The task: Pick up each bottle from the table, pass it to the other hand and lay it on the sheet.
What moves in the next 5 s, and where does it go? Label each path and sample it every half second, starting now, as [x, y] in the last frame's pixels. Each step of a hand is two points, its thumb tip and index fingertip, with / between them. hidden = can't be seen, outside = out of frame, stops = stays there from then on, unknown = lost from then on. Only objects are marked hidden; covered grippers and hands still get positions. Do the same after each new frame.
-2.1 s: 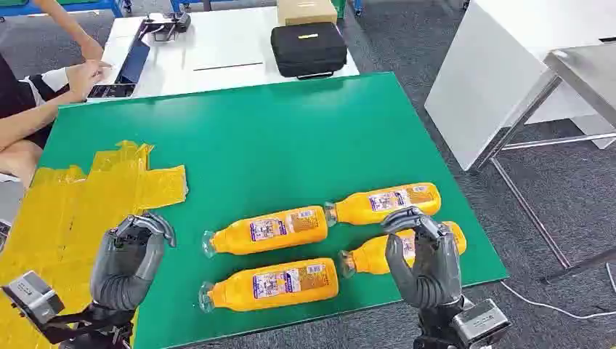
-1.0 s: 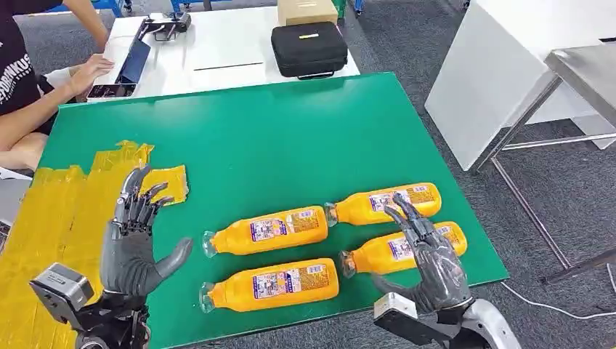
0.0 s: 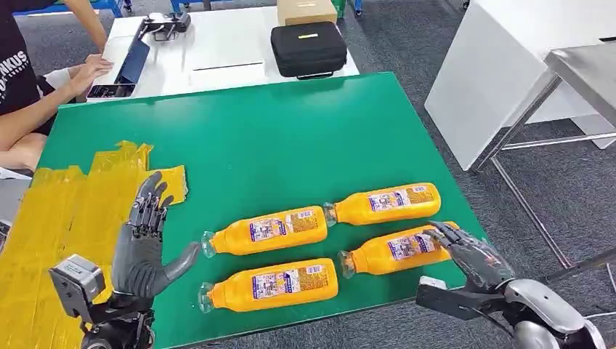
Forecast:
orange detergent bottle: [408, 248] [408, 248] [407, 247] [404, 244] [403, 245] [406, 253] [405, 250] [397, 229] [390, 207] [409, 172] [326, 156]
orange detergent bottle: [273, 285] [273, 285] [273, 285] [273, 285] [273, 285] [273, 285] [269, 287] [260, 290] [250, 293] stops
left robot hand: [197, 245]/[160, 174] [203, 246]/[166, 176] [207, 246]/[173, 180] [209, 249]/[175, 186] [211, 251]/[177, 191] [211, 251]/[179, 194] [210, 251]/[177, 195] [204, 253]/[171, 198] [199, 255]/[165, 201] [223, 245]/[192, 174] [242, 227]/[217, 137]
right robot hand: [428, 280]/[424, 231] [427, 275]/[425, 229] [422, 273]/[417, 229] [413, 270]/[410, 225] [412, 268]/[409, 223] [415, 272]/[412, 228] [414, 270]/[415, 227] [405, 255]/[412, 210] [397, 239]/[409, 192] [391, 207]/[433, 176] [315, 198]/[352, 154]
human hand on the left: [94, 61]/[112, 64] [94, 61]/[112, 64] [94, 61]/[112, 64] [94, 61]/[112, 64] [94, 61]/[112, 64] [94, 61]/[112, 64] [91, 61]/[108, 67] [83, 62]/[100, 75] [74, 63]/[91, 84] [81, 64]/[96, 74] [87, 62]/[105, 93]

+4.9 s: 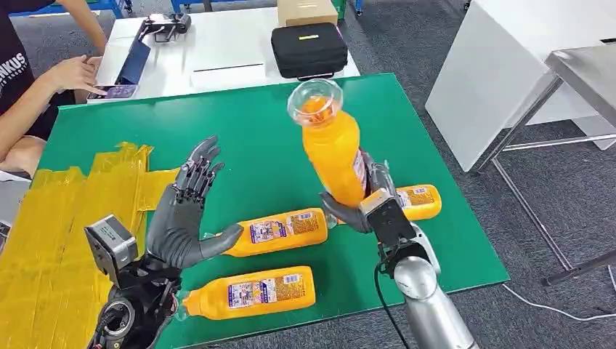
orange detergent bottle: [336, 154] [287, 162] [265, 181] [253, 191] [259, 172] [268, 152] [239, 174] [213, 201] [207, 202] [185, 197] [162, 193]
left robot hand: [241, 228]/[216, 138] [246, 226]/[222, 133] [231, 215]/[203, 128] [235, 221]/[204, 135] [248, 234]/[220, 145] [255, 236]/[235, 142] [248, 226]/[221, 135] [243, 224]/[219, 128] [238, 222]/[213, 134] [217, 212]/[192, 143] [197, 202]/[171, 153]
right robot hand: [322, 196]/[361, 153] [285, 207]/[315, 156] [266, 228]/[290, 171] [261, 233]/[271, 174] [267, 213]/[277, 157] [274, 194]/[289, 139] [252, 212]/[257, 153] [234, 238]/[229, 174] [235, 238]/[232, 176] [247, 233]/[253, 166] [260, 228]/[275, 156]
human hand on the left: [88, 63]/[106, 94] [86, 61]/[103, 89] [82, 57]/[104, 86] [79, 56]/[100, 84] [79, 58]/[99, 79] [77, 65]/[95, 83] [76, 68]/[93, 83] [80, 66]/[97, 76] [81, 66]/[97, 73] [84, 71]/[98, 74] [86, 75]/[98, 74]

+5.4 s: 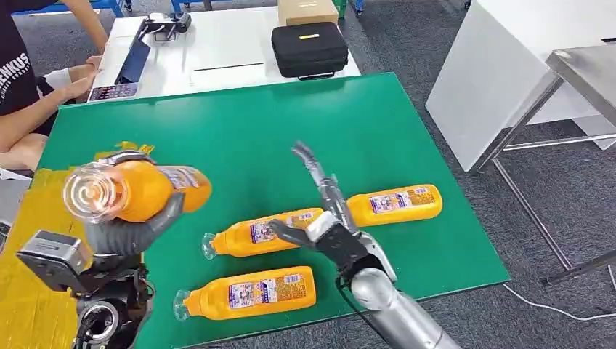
orange detergent bottle: [144, 189] [86, 190] [60, 198] [67, 213] [81, 219] [94, 220] [106, 221] stops
left robot hand: [181, 195]/[154, 160] [129, 202]/[122, 161] [106, 213]/[109, 174] [111, 227]/[117, 192] [131, 229]/[134, 188] [156, 222]/[152, 172] [181, 216]/[170, 155] [180, 221]/[162, 150] [174, 228]/[147, 149] [174, 228]/[147, 150] [178, 224]/[153, 150]
right robot hand: [270, 224]/[293, 148] [345, 220]/[395, 150] [384, 220]/[448, 153] [393, 223]/[457, 157] [393, 224]/[456, 159] [393, 225]/[453, 159] [392, 225]/[450, 160] [397, 233]/[430, 167] [403, 241]/[405, 177] [425, 228]/[420, 170] [439, 224]/[429, 170]

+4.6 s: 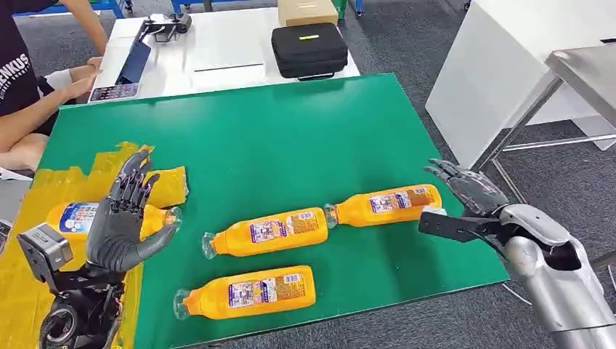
orange detergent bottle: [387, 204] [387, 204] [387, 207] [388, 209] [393, 217] [397, 201] [371, 184] [346, 166] [321, 149] [237, 184] [216, 208]
left robot hand: [174, 228]/[148, 150] [179, 223]/[154, 150] [178, 219]/[151, 151] [178, 217]/[150, 151] [180, 215]/[154, 155] [179, 219]/[154, 161] [196, 223]/[176, 155] [214, 227]/[199, 149] [231, 231]/[221, 143] [235, 228]/[225, 135] [232, 224]/[221, 130]
right robot hand: [430, 225]/[424, 168] [441, 224]/[430, 171] [420, 230]/[403, 180] [404, 235]/[381, 190] [409, 238]/[386, 195] [404, 221]/[398, 184] [366, 208]/[376, 174] [329, 196]/[354, 165] [291, 183]/[332, 155] [239, 225]/[259, 171] [234, 244]/[235, 190]
human hand on the right: [89, 61]/[98, 67] [89, 61]/[98, 67] [90, 61]/[99, 67] [90, 61]/[100, 67] [91, 62]/[101, 68] [90, 61]/[100, 67] outside outside outside [9, 110]/[29, 104] [19, 108]/[36, 105]

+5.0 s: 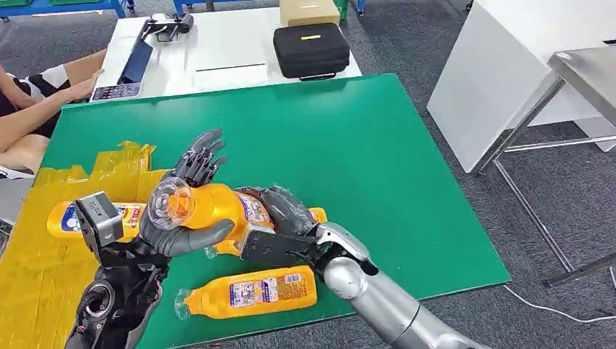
orange detergent bottle: [110, 220] [110, 220] [110, 220] [110, 220] [110, 220] [110, 220] [110, 220] [103, 189] [101, 102] [136, 85] [154, 86]
orange detergent bottle: [216, 208] [214, 207] [214, 206] [212, 204] [194, 192] [130, 160] [55, 142] [44, 137] [91, 164] [122, 181] [133, 184]
left robot hand: [232, 224]/[221, 130] [230, 216]/[230, 151] [230, 213]/[228, 184] [228, 209]/[226, 181] [207, 193]/[202, 168] [160, 160]/[143, 138] [113, 159]/[113, 122] [113, 164]/[119, 128] [146, 184]/[149, 149] [164, 196]/[167, 165] [181, 195]/[177, 155]
right robot hand: [234, 244]/[235, 190] [232, 242]/[233, 188] [232, 242]/[231, 185] [232, 240]/[228, 176] [237, 232]/[238, 152] [259, 211]/[280, 127] [303, 208]/[343, 122] [313, 212]/[353, 127] [315, 221]/[348, 137] [314, 226]/[340, 144] [313, 232]/[329, 153]
human hand on the left: [90, 78]/[103, 70] [90, 78]/[103, 70] [90, 78]/[103, 70] [90, 78]/[103, 71] [90, 78]/[102, 71] [90, 78]/[103, 70] outside [56, 165]/[54, 195] [76, 100]/[102, 121] [122, 96]/[152, 114] [123, 122]/[150, 127]
human hand on the right: [19, 108]/[36, 105] [45, 95]/[65, 91] [92, 64]/[100, 69] [95, 63]/[101, 67] [81, 60]/[84, 67] [26, 59]/[16, 78] [43, 77]/[55, 75] outside outside [69, 64]/[90, 62] [72, 69]/[89, 70]

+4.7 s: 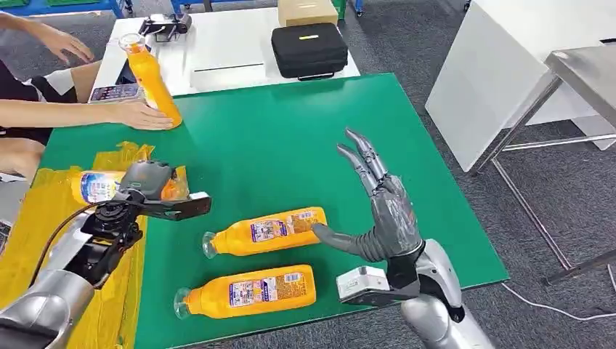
orange detergent bottle: [132, 186] [134, 183] [136, 180] [110, 134] [85, 89] [100, 82] [116, 76] [119, 74] [121, 75] stops
left robot hand: [169, 200]/[172, 170] [189, 191]/[180, 145] [209, 183]/[188, 121] [164, 190]/[152, 124] [118, 197]/[115, 128] [124, 195]/[120, 129] [129, 193]/[124, 129] [134, 191]/[132, 127] [138, 188]/[137, 126] stops
right robot hand: [314, 228]/[337, 146] [313, 235]/[324, 158] [313, 242]/[311, 170] [301, 243]/[296, 174] [290, 245]/[282, 179] [285, 248]/[279, 190] [281, 252]/[276, 201] [277, 254]/[272, 210] [278, 255]/[273, 214] [283, 253]/[281, 214] [283, 253]/[281, 214]
human hand on the left: [142, 102]/[171, 120] [111, 135]/[136, 132] [79, 169]/[101, 145] [91, 138]/[115, 131] [104, 108]/[129, 117] [110, 102]/[136, 112] [116, 97]/[144, 108] [105, 87]/[117, 99] [87, 66]/[95, 73] [92, 66]/[103, 67] [97, 74]/[110, 78]
human hand on the right: [69, 64]/[90, 62] [73, 72]/[89, 76] [77, 80]/[88, 90] [78, 77]/[90, 86] [79, 74]/[92, 83] [78, 76]/[92, 87] [78, 79]/[91, 92] [79, 79]/[91, 93] [82, 84]/[92, 95] [85, 93]/[93, 100] [85, 89]/[94, 98]

